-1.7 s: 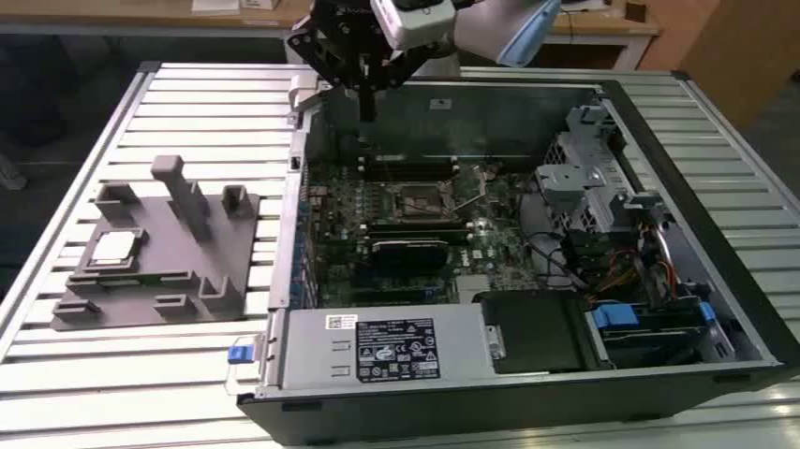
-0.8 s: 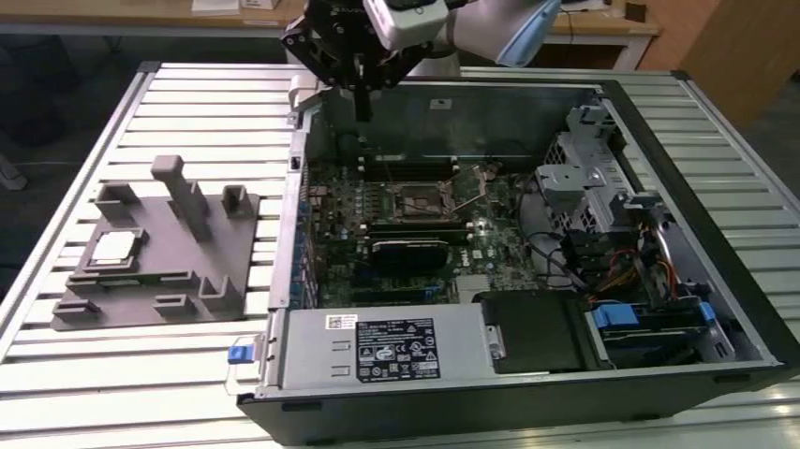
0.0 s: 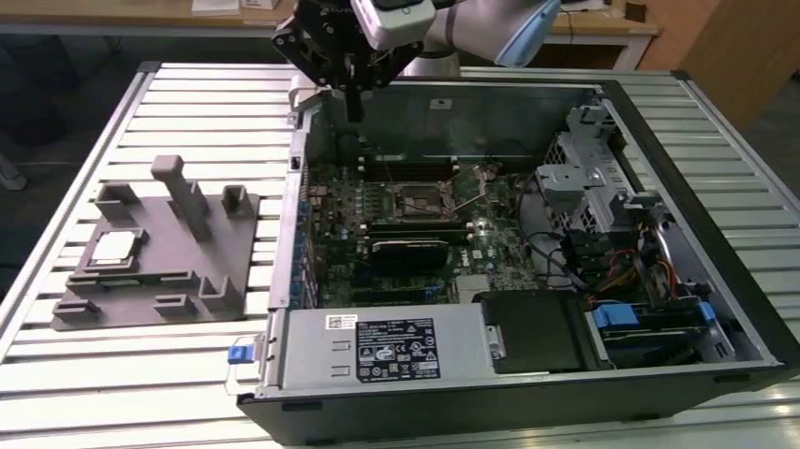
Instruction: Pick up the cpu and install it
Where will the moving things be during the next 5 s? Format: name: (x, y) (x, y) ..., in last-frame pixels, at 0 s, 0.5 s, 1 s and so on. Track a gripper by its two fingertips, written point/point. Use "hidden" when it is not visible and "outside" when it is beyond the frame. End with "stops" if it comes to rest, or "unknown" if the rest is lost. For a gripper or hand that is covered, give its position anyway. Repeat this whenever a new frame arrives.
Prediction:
gripper: (356, 128)/(356, 128) (353, 128)/(353, 128) (351, 129)/(350, 129) (349, 129)/(349, 129) (347, 129)/(346, 129) (345, 129)/(345, 129) (344, 130)/(343, 130) (342, 130)/(341, 130) stops

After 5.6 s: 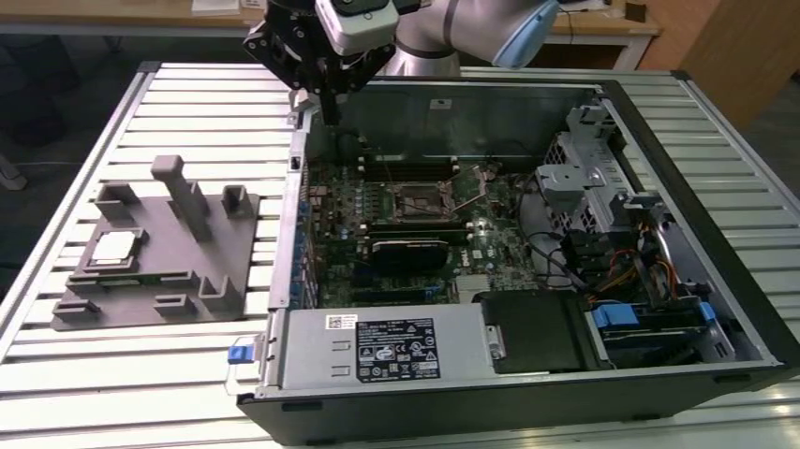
gripper: (334, 132)/(333, 131) (331, 132)/(331, 132) (329, 132)/(329, 132) (317, 134)/(316, 134) (314, 134)/(313, 134) (312, 135)/(311, 135) (311, 135)/(310, 135) (308, 135)/(307, 135) (303, 136)/(303, 136) (299, 136)/(298, 136) (295, 136)/(294, 136)

